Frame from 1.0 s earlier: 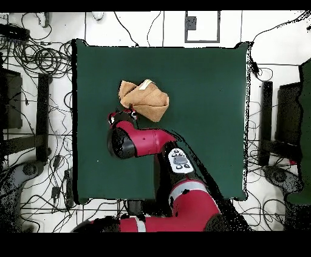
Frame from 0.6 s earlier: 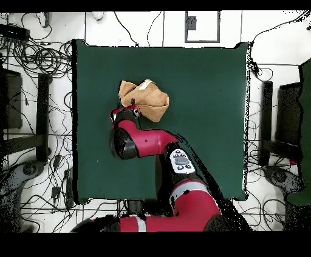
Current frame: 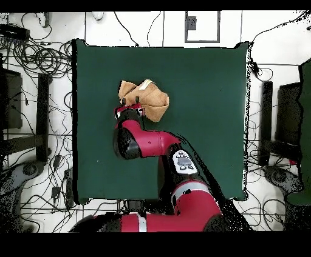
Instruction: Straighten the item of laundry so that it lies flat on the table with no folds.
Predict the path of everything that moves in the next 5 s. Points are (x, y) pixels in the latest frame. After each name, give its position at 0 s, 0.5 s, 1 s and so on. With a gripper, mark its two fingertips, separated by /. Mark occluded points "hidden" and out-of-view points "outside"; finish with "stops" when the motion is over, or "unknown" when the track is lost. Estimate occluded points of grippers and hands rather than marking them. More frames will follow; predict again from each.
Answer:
gripper: (125, 98)/(135, 97) (130, 101)/(139, 100) (131, 102)/(140, 102) (129, 102)/(138, 101) (124, 101)/(133, 100) (118, 105)/(127, 104) (115, 111)/(124, 110) (113, 110)/(123, 109) (116, 107)/(126, 106) (119, 106)/(128, 105) (121, 111)/(130, 110)

